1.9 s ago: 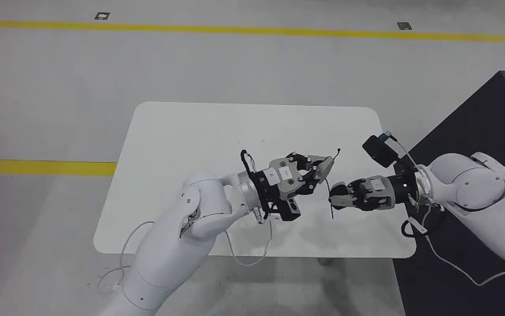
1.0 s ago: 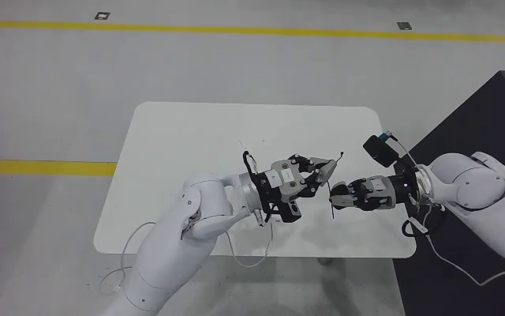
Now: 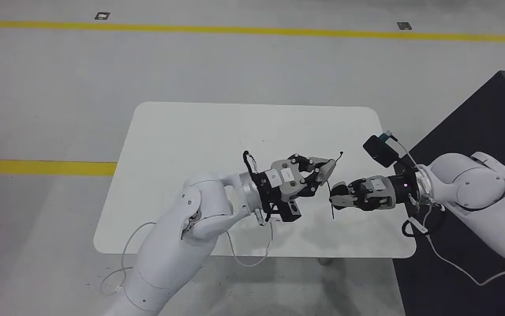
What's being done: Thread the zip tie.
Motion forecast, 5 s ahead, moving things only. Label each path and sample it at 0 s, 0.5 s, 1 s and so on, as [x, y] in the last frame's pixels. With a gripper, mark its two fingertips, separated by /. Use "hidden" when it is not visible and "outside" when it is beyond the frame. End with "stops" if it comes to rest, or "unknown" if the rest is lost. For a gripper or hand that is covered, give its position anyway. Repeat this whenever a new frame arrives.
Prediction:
black zip tie: [329, 182] [328, 182] [325, 180] [324, 180] [324, 181] [322, 181] [320, 180] [318, 179] [321, 181] [324, 179] [327, 175]
robot's left gripper: [337, 165]/[336, 165] [335, 166]/[334, 165] [332, 164]/[332, 164] [327, 162]/[327, 162] [327, 165]/[326, 165] [325, 164]/[324, 163] [323, 168]/[323, 167] [320, 164]/[320, 163] [324, 167]/[324, 166] [326, 169]/[325, 168] [327, 171]/[319, 160]

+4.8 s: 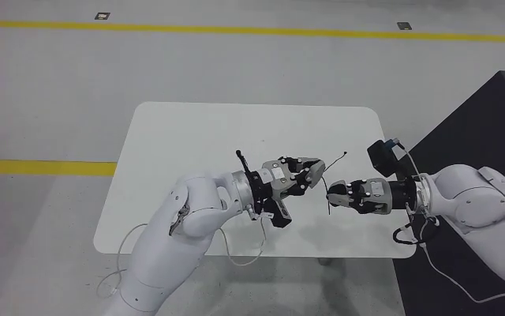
robot's left gripper: [326, 169]/[322, 163] [316, 161]/[308, 150] [320, 180]/[291, 131] [277, 149]/[248, 101] [273, 147]/[248, 106] [245, 133]/[282, 170] [255, 148]/[298, 186] [270, 163]/[312, 199] [280, 167]/[317, 197] [297, 172]/[322, 195] [301, 173]/[321, 191]
robot's right gripper: [325, 199]/[325, 198] [326, 197]/[326, 196] [333, 191]/[333, 191] [333, 191]/[333, 191] [333, 191]/[333, 191] [333, 191]/[333, 191] [334, 196]/[334, 196] [335, 203]/[335, 202] [325, 201]/[325, 201] [320, 205]/[320, 204] [320, 205]/[320, 205]

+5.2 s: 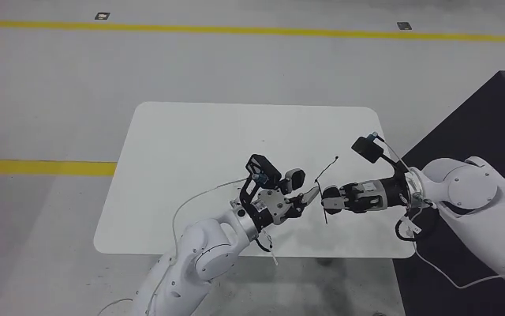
robot's left gripper: [303, 173]/[320, 190] [306, 174]/[320, 188] [306, 175]/[321, 190] [306, 176]/[320, 190] [300, 173]/[314, 187] [298, 178]/[312, 194] [305, 183]/[318, 198] [313, 181]/[324, 193] [314, 178]/[323, 188] [318, 182]/[322, 186] [317, 181]/[327, 192]
robot's right gripper: [320, 205]/[320, 205] [320, 205]/[320, 205] [317, 206]/[317, 205] [317, 206]/[317, 205] [319, 210]/[319, 210] [327, 210]/[327, 210] stops

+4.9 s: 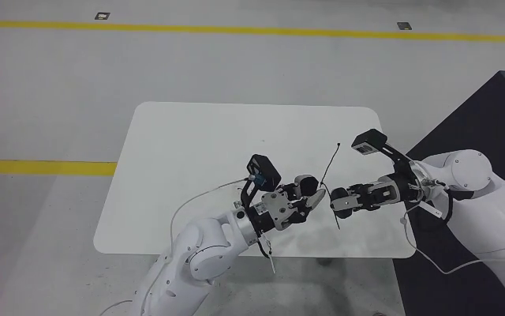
black zip tie: [325, 185] [326, 185] [327, 187] [325, 187] [322, 185] [322, 185] [326, 186] [330, 186] [339, 183] [338, 179] [336, 179]
robot's left gripper: [317, 181]/[326, 192] [319, 182]/[324, 187] [322, 187]/[322, 187] [319, 186]/[320, 186] [317, 183]/[317, 184] [319, 185]/[319, 185] [319, 185]/[320, 185] [317, 185]/[318, 186] [316, 185]/[316, 186] [315, 184]/[316, 185] [236, 140]/[275, 165]
robot's right gripper: [330, 208]/[330, 208] [330, 208]/[330, 208] [328, 203]/[328, 203] [329, 202]/[329, 202] [324, 209]/[321, 209] [320, 206]/[315, 205] [318, 208]/[317, 208] [327, 201]/[326, 201] [343, 193]/[343, 192] [339, 196]/[339, 196] [336, 196]/[335, 196]

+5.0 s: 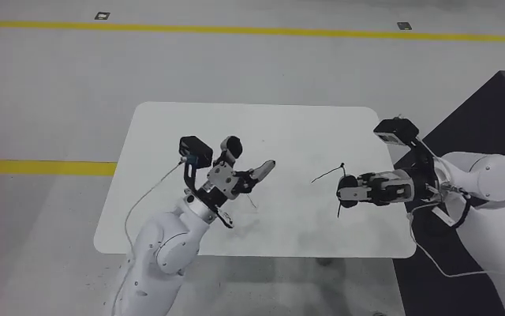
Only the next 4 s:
black zip tie: [336, 179] [338, 187] [306, 192] [255, 193] [250, 194] [245, 194] [237, 195] [227, 195] [217, 195]
robot's left gripper: [236, 140]/[275, 165] [188, 136]/[233, 159] [188, 136]/[233, 159] [186, 136]/[232, 158] [155, 125]/[204, 141] [162, 128]/[211, 145] stops
robot's right gripper: [336, 196]/[335, 196] [353, 206]/[353, 206] [293, 223]/[293, 222] [260, 208]/[260, 208] [258, 196]/[258, 196] [250, 193]/[250, 193] [241, 200]/[242, 200] [229, 199]/[245, 183] [222, 179]/[240, 147]

